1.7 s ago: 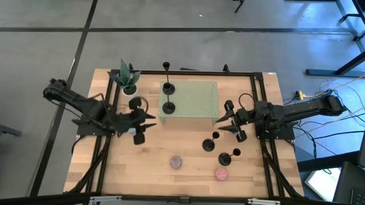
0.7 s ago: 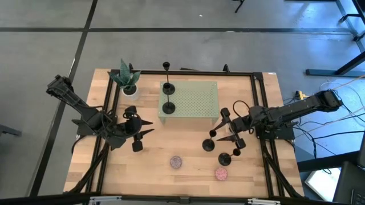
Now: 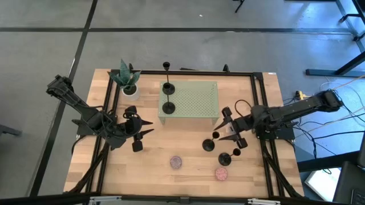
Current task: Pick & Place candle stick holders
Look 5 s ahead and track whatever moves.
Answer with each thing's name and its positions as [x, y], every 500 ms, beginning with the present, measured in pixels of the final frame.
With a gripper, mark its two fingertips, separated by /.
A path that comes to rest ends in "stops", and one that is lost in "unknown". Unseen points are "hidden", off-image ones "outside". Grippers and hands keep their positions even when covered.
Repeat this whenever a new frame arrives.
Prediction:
black candlestick holder: [210, 142] [210, 142] [210, 141] [208, 139] [203, 129] [194, 105] [185, 84] [183, 81] stops
robot's right gripper: [218, 140]/[214, 131] [216, 140]/[212, 130] [213, 139]/[210, 132] [212, 136]/[210, 131] [211, 128]/[209, 123] [196, 98]/[195, 92] [182, 74]/[183, 69] [180, 68]/[181, 64] [180, 70]/[181, 65] stops

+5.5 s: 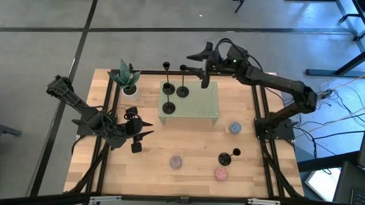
black candlestick holder: [229, 157] [229, 157] [229, 157] [229, 156] [228, 156] [225, 155] [208, 143] [196, 123] [189, 102] [185, 101] [184, 101]
robot's right gripper: [185, 67]/[187, 57] [206, 117]/[202, 106] [237, 146]/[232, 136] [238, 159]/[233, 150] [232, 159]/[227, 150] [228, 158]/[226, 153] [216, 153]/[214, 147] [203, 125]/[202, 119] [185, 95]/[186, 90] [180, 95]/[181, 90] [177, 97]/[178, 92]

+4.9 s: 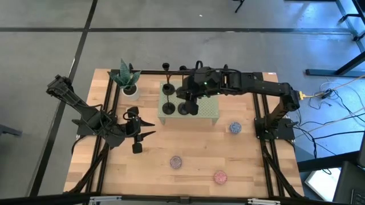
robot's left gripper: [155, 125]/[155, 131] [155, 125]/[155, 131] [155, 126]/[155, 131] [155, 126]/[155, 131] [155, 126]/[156, 131] [156, 128]/[157, 133] [156, 128]/[157, 133] [158, 123]/[159, 128] [147, 121]/[149, 128] [131, 118]/[135, 127] [124, 119]/[132, 126]
robot's right gripper: [177, 96]/[178, 92] [177, 99]/[178, 89] [178, 93]/[180, 82] [195, 111]/[195, 99] [212, 128]/[211, 121] [227, 131]/[227, 126] [218, 135]/[218, 130] [208, 133]/[208, 128] [209, 136]/[208, 125] [206, 138]/[205, 126] [207, 139]/[206, 127]

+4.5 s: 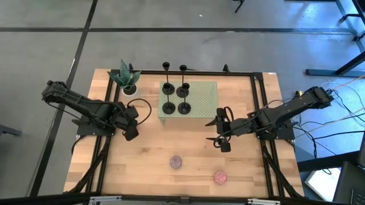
robot's left gripper: [131, 118]/[135, 127] [124, 119]/[132, 126] [124, 119]/[133, 124] [128, 124]/[137, 128] [129, 125]/[138, 130] [131, 126]/[140, 131] [130, 126]/[139, 131] [131, 128]/[140, 133] [131, 129]/[140, 133] [133, 129]/[142, 134] [136, 128]/[143, 135]

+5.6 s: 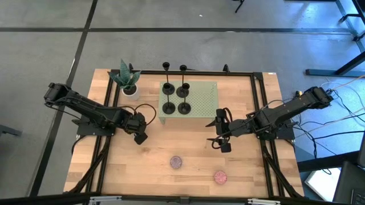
light blue candle tin: [132, 130] [132, 130] [132, 130] hidden hidden [151, 139] [163, 145] [165, 146] [166, 149] stops
robot's left gripper: [136, 128]/[142, 136] [136, 128]/[142, 136] [136, 127]/[143, 136] [135, 127]/[143, 136] [138, 130]/[144, 137] [150, 139]/[154, 145] [162, 143]/[164, 150] [164, 143]/[166, 151] stops
robot's right gripper: [207, 139]/[206, 127] [207, 139]/[206, 127] [207, 139]/[206, 127] [207, 139]/[206, 127] [207, 139]/[206, 127] [206, 139]/[205, 127] [184, 148]/[182, 138] [171, 152]/[168, 142] [169, 154]/[165, 145] [169, 154]/[165, 148] [169, 154]/[166, 148]

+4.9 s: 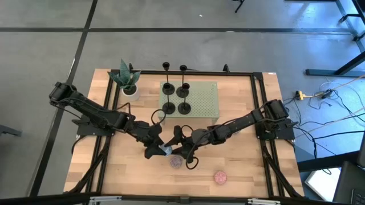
light blue candle tin: [166, 149] [167, 153] [178, 147] [192, 128] [195, 107] [196, 92] [194, 89] [193, 91] [193, 92] [196, 93] [196, 93]
robot's right gripper: [169, 154]/[165, 148] [170, 155]/[167, 149] [176, 153]/[174, 146] [201, 128]/[202, 120] [203, 101]/[204, 94] [197, 95]/[198, 87] [195, 91]/[196, 83] [195, 95]/[196, 86] [197, 96]/[197, 87] [202, 95]/[203, 86] [203, 97]/[204, 89]

